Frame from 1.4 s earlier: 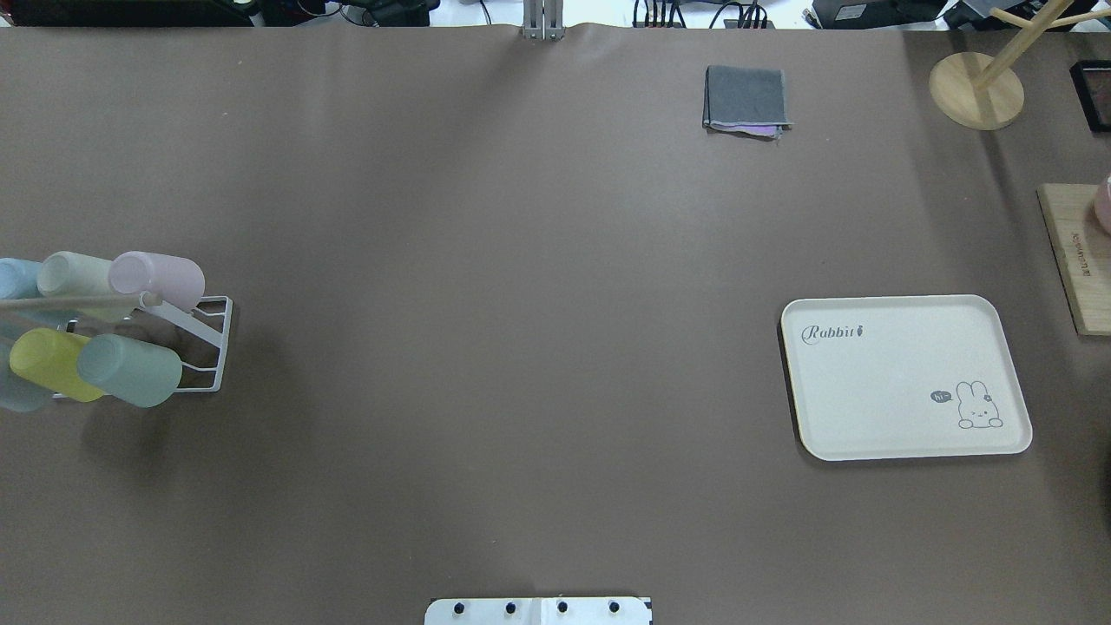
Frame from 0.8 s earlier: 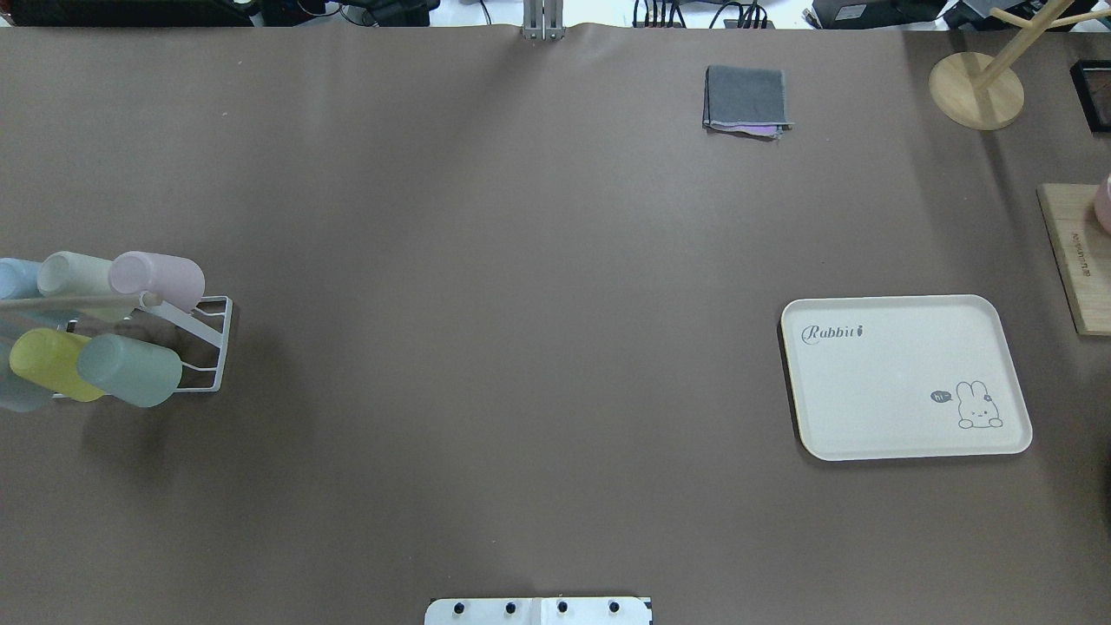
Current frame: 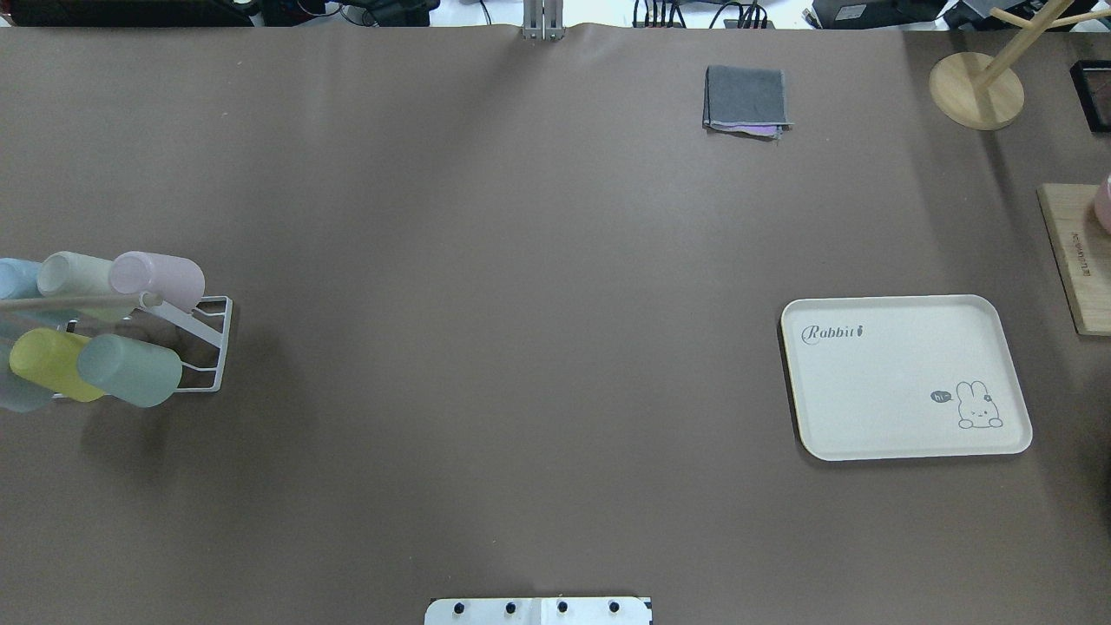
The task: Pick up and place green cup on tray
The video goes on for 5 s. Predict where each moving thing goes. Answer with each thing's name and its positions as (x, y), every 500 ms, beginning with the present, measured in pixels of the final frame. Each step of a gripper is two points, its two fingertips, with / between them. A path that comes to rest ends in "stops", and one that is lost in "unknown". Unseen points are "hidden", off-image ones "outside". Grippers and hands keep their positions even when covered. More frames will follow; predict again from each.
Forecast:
robot's left gripper: outside outside outside outside outside outside/(53, 310) (86, 374)/(171, 377) (180, 452)/(263, 463) (219, 509)/(298, 531) (217, 522)/(283, 567) (181, 497)/(225, 562)
robot's right gripper: outside outside (1089, 324)/outside (1044, 320)/outside (1013, 328)/(1081, 332) (993, 345)/(1056, 348) (987, 358)/(1040, 361) (987, 368)/(1029, 370) (995, 376)/(1027, 377) (1002, 381)/(1028, 382) (1005, 385)/(1031, 386)

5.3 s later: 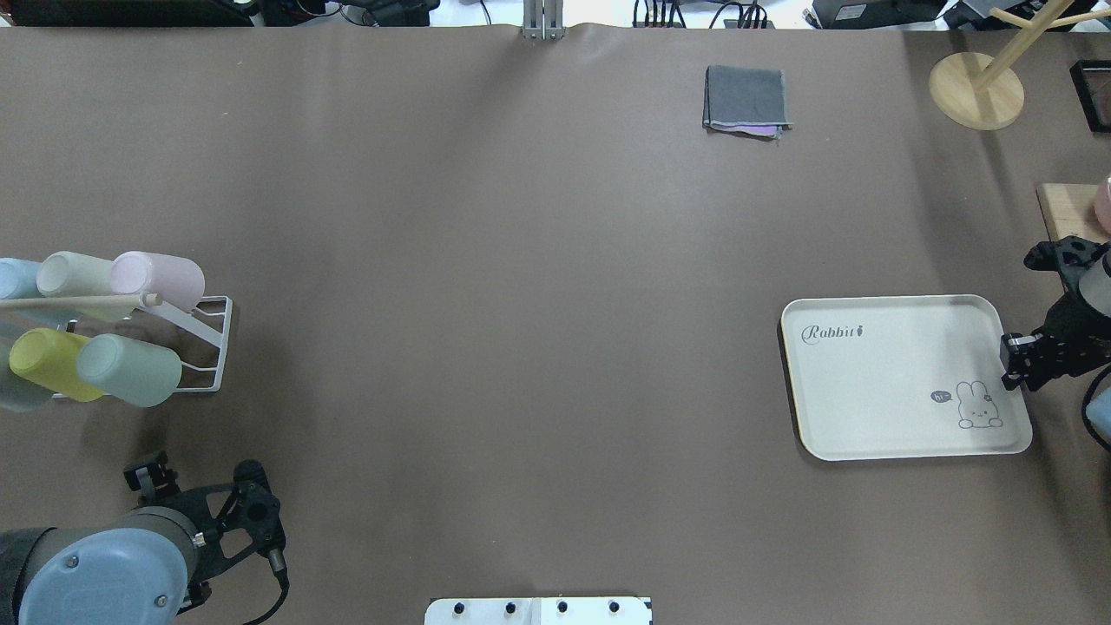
white rabbit tray: (904, 377) (908, 377) (910, 374) (911, 369) (910, 367) (905, 362) (898, 353) (892, 343) (872, 323) (829, 299) (739, 298)
robot's left gripper: (169, 483)/(193, 558) (166, 464)/(153, 545) (190, 424)/(145, 494) (178, 404)/(115, 464) (150, 397)/(82, 454) (166, 387)/(100, 441) (175, 371)/(107, 419) (174, 369)/(105, 415) (175, 372)/(105, 416) (176, 370)/(106, 413) (162, 359)/(88, 401)
robot's right gripper: (1007, 385)/(1028, 386) (1007, 385)/(1028, 386) (1013, 387)/(1024, 387) (1016, 387)/(1021, 387) (1014, 386)/(1019, 386) (1009, 383)/(1014, 383) (1005, 372)/(1009, 373) (1006, 358)/(1009, 358) (998, 351)/(1001, 352) (952, 318)/(955, 319) (858, 316)/(861, 317)

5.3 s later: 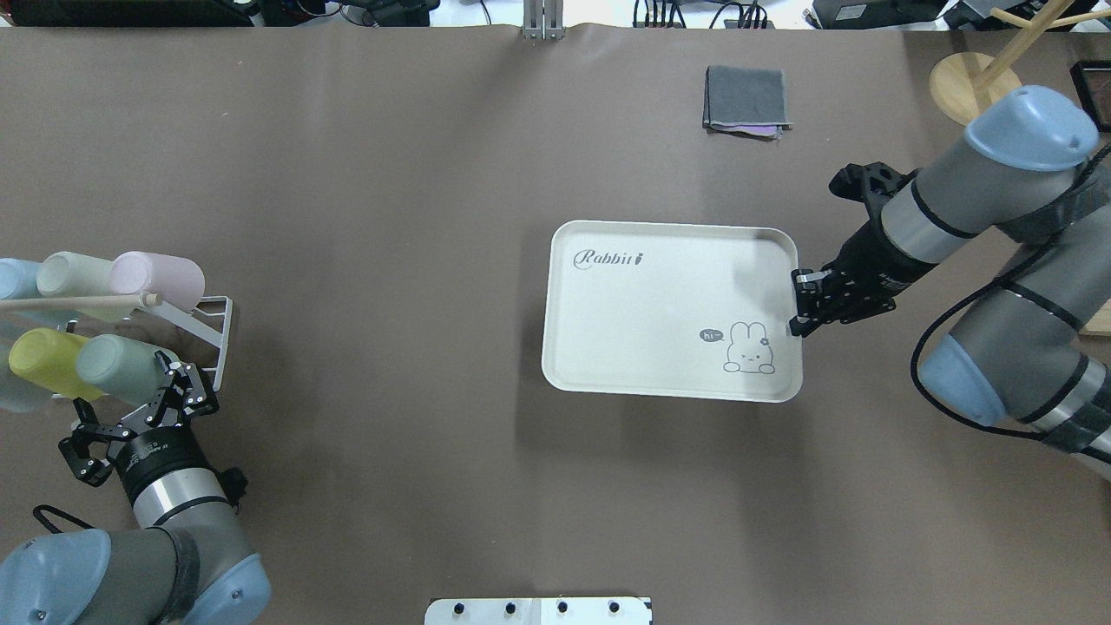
white rabbit tray: (672, 311) (571, 355) (521, 373) (495, 371) (491, 373) stops
robot's left gripper: (159, 359)/(84, 401) (159, 360)/(88, 402) (167, 356)/(97, 397) (175, 352)/(104, 391) (177, 349)/(107, 387) (175, 347)/(105, 386) (174, 346)/(105, 385) (178, 348)/(113, 386) (178, 348)/(118, 383) (174, 346)/(117, 379) (164, 337)/(106, 373)
robot's right gripper: (790, 331)/(793, 331) (688, 372)/(691, 373) (638, 389)/(642, 389) (612, 384)/(616, 384) (603, 384)/(607, 384) (606, 386)/(612, 386) (596, 367)/(647, 370) (677, 306)/(736, 308) (799, 265)/(856, 266) (906, 257)/(961, 248) (1005, 248)/(1065, 232)

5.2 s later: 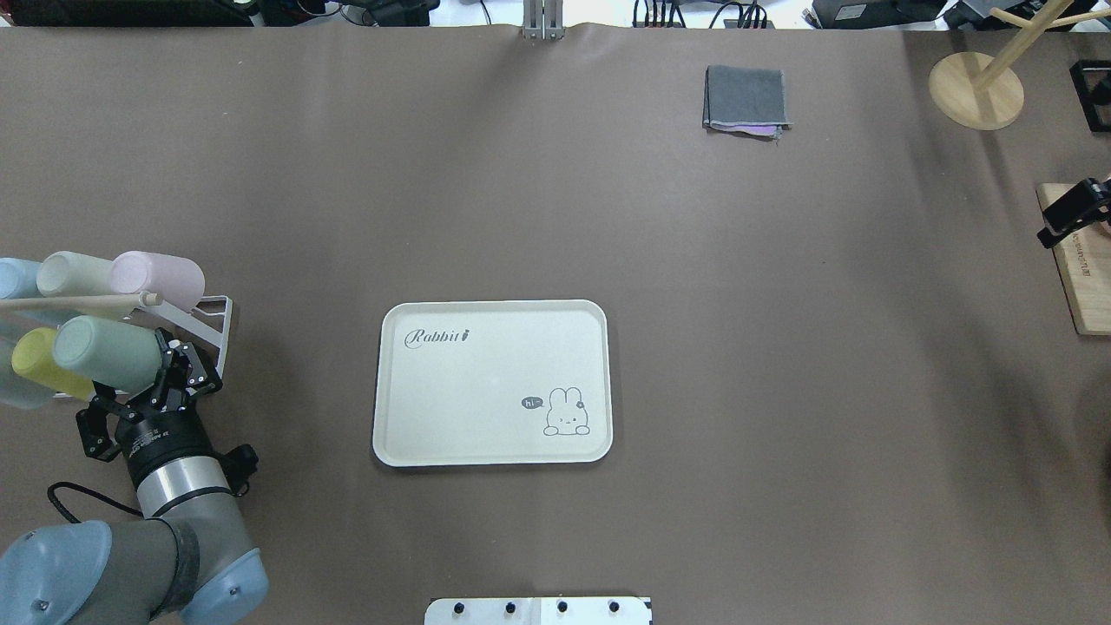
green cup: (108, 354) (85, 345) (75, 337) (111, 323) (154, 311) (222, 316) (295, 323) (364, 328) (402, 335) (440, 342) (462, 336)
robot's left gripper: (160, 335)/(101, 371) (140, 326)/(78, 363) (134, 318)/(69, 358) (174, 301)/(121, 345) (208, 283)/(175, 331) (262, 285)/(261, 336) (307, 284)/(334, 334) (351, 292)/(393, 338) (399, 308)/(445, 347) (421, 318)/(471, 347) (445, 312)/(496, 340)
robot's right gripper: (1047, 243)/outside outside outside outside outside outside outside outside stops

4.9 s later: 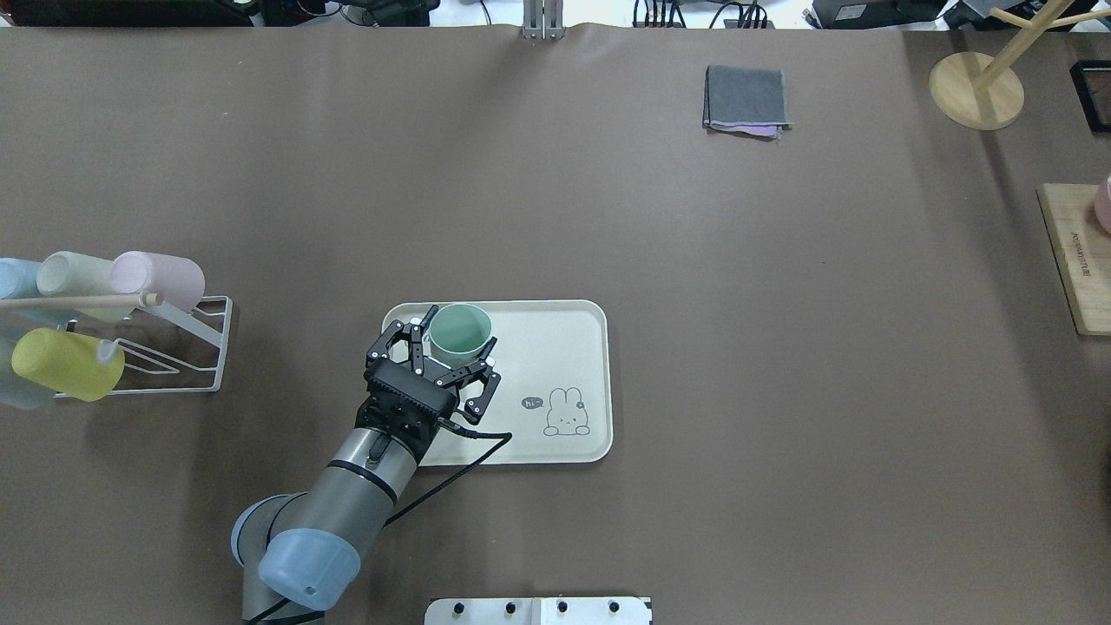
green cup: (458, 337) (478, 332) (487, 331) (494, 330) (492, 334) (488, 337) (473, 346) (484, 347) stops
robot's left gripper: (439, 313)/(490, 342) (459, 309)/(510, 336) (475, 304)/(525, 331) (474, 306)/(526, 334) (472, 307)/(526, 337) (467, 307)/(525, 338) (447, 307)/(507, 338) (450, 304)/(512, 336) (444, 281)/(508, 316) (409, 190)/(472, 223) (325, 90)/(390, 118)

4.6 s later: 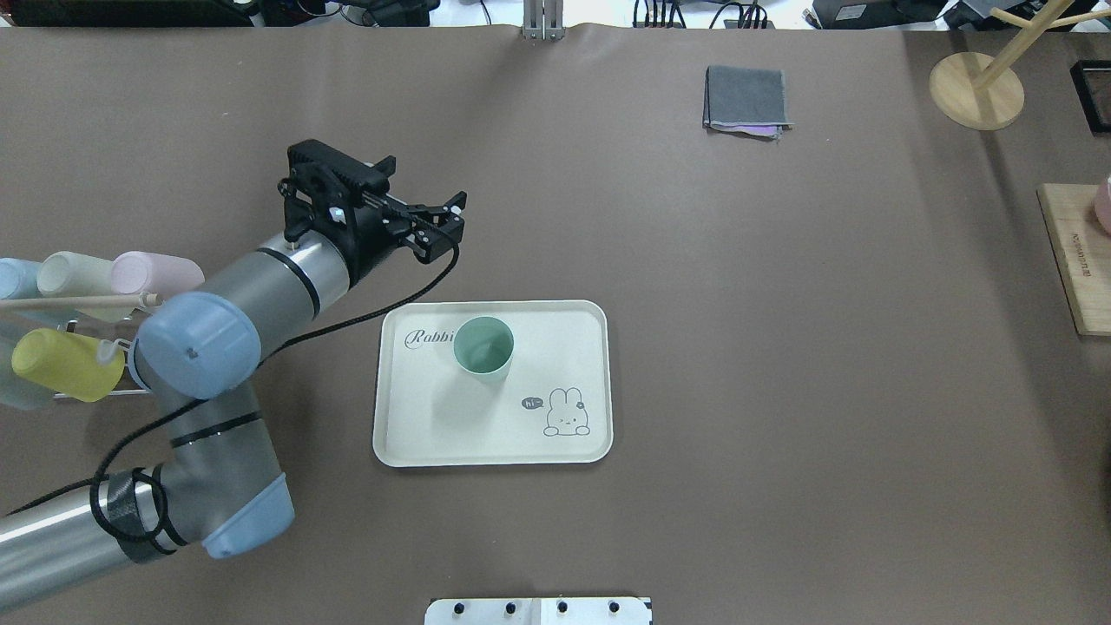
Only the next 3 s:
robot's left gripper: (393, 163)/(456, 196) (294, 69)/(360, 94) (122, 14)/(195, 29) outside/(23, 18) outside outside outside

